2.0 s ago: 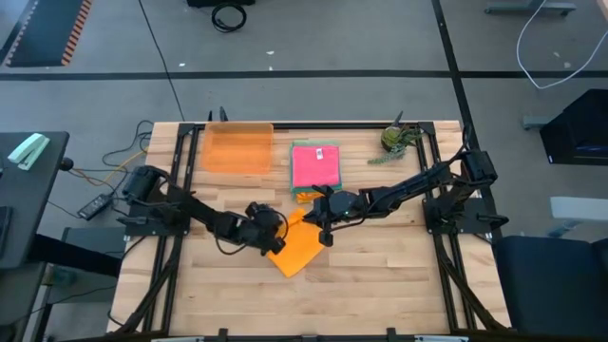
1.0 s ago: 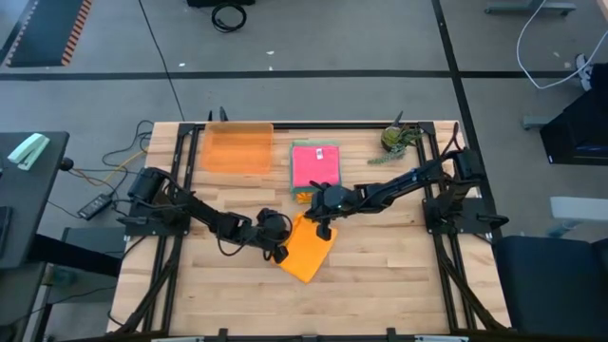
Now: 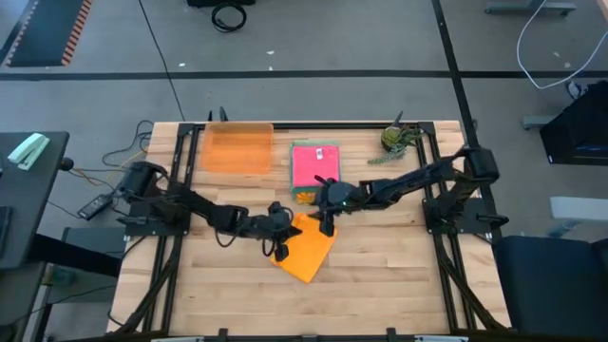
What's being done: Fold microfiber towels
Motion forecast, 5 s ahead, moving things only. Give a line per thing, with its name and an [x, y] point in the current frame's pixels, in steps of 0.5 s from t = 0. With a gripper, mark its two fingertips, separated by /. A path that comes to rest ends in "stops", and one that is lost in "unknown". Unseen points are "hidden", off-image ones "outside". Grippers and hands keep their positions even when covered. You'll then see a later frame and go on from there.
orange microfiber towel: [304, 246] [304, 246] [306, 247] [310, 248] [316, 256] [321, 266] [323, 261] [326, 253] stops
robot's left gripper: [301, 230]/[301, 230] [302, 237]/[302, 237] [304, 242]/[304, 242] [300, 246]/[300, 247] [302, 261]/[302, 261] [317, 270]/[317, 270] [303, 268]/[303, 268] [321, 280]/[321, 280] [299, 244]/[299, 245] [298, 232]/[296, 245] [300, 230]/[298, 245]
robot's right gripper: [306, 216]/[308, 206] [319, 243]/[321, 237] [319, 243]/[319, 243] [329, 246]/[330, 241] [322, 264]/[324, 253] [331, 299]/[332, 290] [342, 260]/[342, 260] [343, 230]/[343, 230] [347, 260]/[347, 260] [353, 270]/[353, 270] [356, 270]/[356, 270]

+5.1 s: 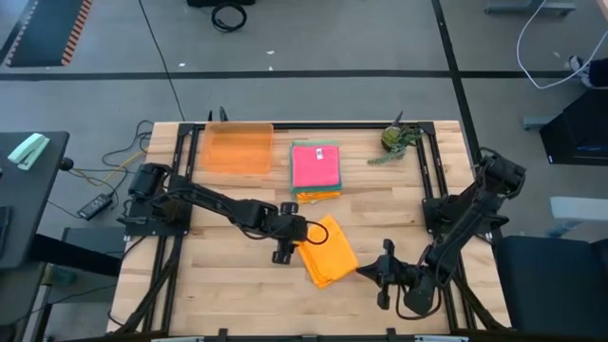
robot's right gripper: [356, 271]/[356, 270] [356, 270]/[356, 269] [356, 270]/[356, 270] [326, 286]/[327, 276] [314, 283]/[318, 269] [319, 277]/[324, 265] stops

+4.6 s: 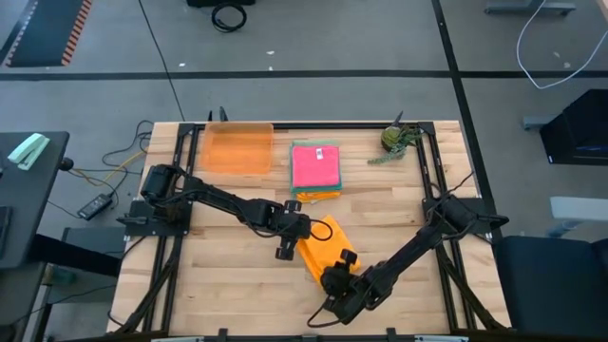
orange microfiber towel: [327, 251] [327, 251] [327, 252] [325, 254] [318, 261] [313, 266] [312, 269] [313, 269] [310, 267] [312, 258] [311, 251]
robot's left gripper: [301, 234]/[301, 234] [301, 234]/[301, 234] [301, 234]/[301, 234] [304, 231]/[304, 232] [297, 234]/[297, 234] [287, 246]/[287, 246] [285, 243]/[284, 247] [296, 247]/[294, 253] [287, 249]/[286, 250] [290, 235]/[290, 235] [295, 218]/[295, 218]
robot's right gripper: [322, 280]/[326, 270] [323, 279]/[327, 269] [325, 275]/[326, 271] [327, 272]/[327, 272] [318, 285]/[318, 284] [310, 297]/[310, 297] [309, 308]/[310, 300] [318, 300]/[319, 293] [312, 293]/[312, 293] [310, 293]/[310, 293] [306, 282]/[306, 281]

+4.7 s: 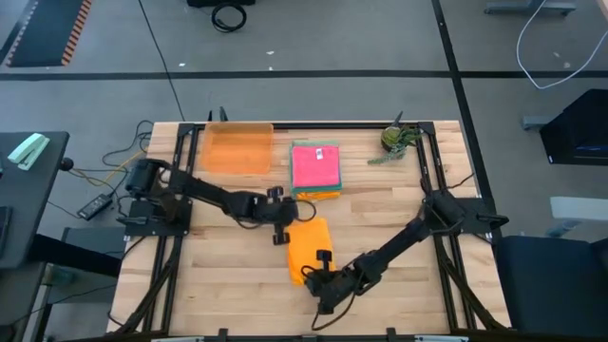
robot's left gripper: [292, 219]/[292, 220] [298, 246]/[297, 247] [301, 273]/[301, 273] [300, 282]/[299, 283] [295, 283]/[295, 284] [295, 282]/[295, 282] [293, 280]/[292, 281] [286, 260]/[286, 260] [286, 249]/[286, 250] [282, 263]/[282, 263] [282, 239]/[282, 240]
robot's right gripper: [306, 283]/[306, 283] [310, 266]/[310, 266] [320, 239]/[320, 239] [326, 225]/[326, 225] [330, 229]/[330, 229] [323, 226]/[323, 226] [324, 229]/[324, 229] [337, 252]/[337, 252] [329, 239]/[329, 238] [315, 229]/[315, 229] [323, 230]/[323, 230]

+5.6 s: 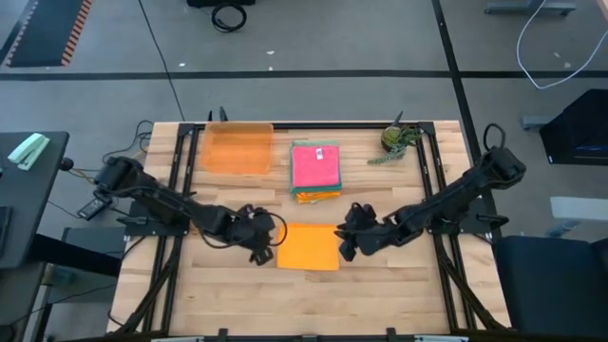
orange microfiber towel: [309, 246] [309, 246] [309, 246] [309, 246] [308, 247] [307, 248] [306, 250] [313, 223] [318, 192] [317, 164] [317, 164]
robot's left gripper: [269, 233]/[272, 239] [266, 229]/[276, 240] [270, 225]/[280, 235] [276, 225]/[286, 235] [280, 231]/[288, 242] [283, 238]/[283, 239] [285, 240]/[285, 240] [293, 230]/[294, 230] [304, 181]/[304, 181] [296, 154]/[296, 154] [293, 153]/[296, 157]
robot's right gripper: [334, 232]/[337, 227] [339, 237]/[347, 228] [339, 236]/[348, 230] [329, 236]/[338, 230] [325, 237]/[333, 231] [325, 237]/[329, 233] [324, 234]/[324, 234] [331, 221]/[332, 221] [339, 175]/[339, 175] [339, 151]/[339, 151] [337, 151]/[340, 150]

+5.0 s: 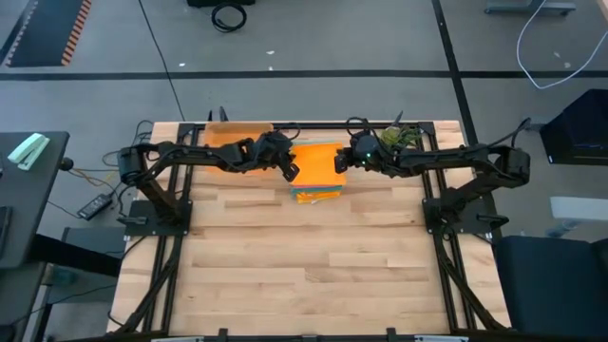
translucent orange tray: [237, 148] [237, 148] [237, 148] [237, 148] [237, 148] [237, 148] [237, 148] [237, 149] [236, 148] [232, 156] [229, 162]
robot's left gripper: [293, 153]/[296, 157] [286, 135]/[295, 145] [303, 145]/[303, 145] [296, 151]/[296, 151] [288, 153]/[288, 153] [289, 152]/[290, 152] [292, 170]/[296, 174] [282, 162]/[295, 166] [285, 163]/[298, 166] stops
robot's right gripper: [337, 151]/[340, 150] [337, 143]/[347, 139] [341, 145]/[341, 145] [336, 156]/[336, 156] [337, 154]/[337, 154] [341, 160]/[341, 160] [345, 166]/[349, 164] [342, 166]/[353, 164] [335, 165]/[346, 164] stops

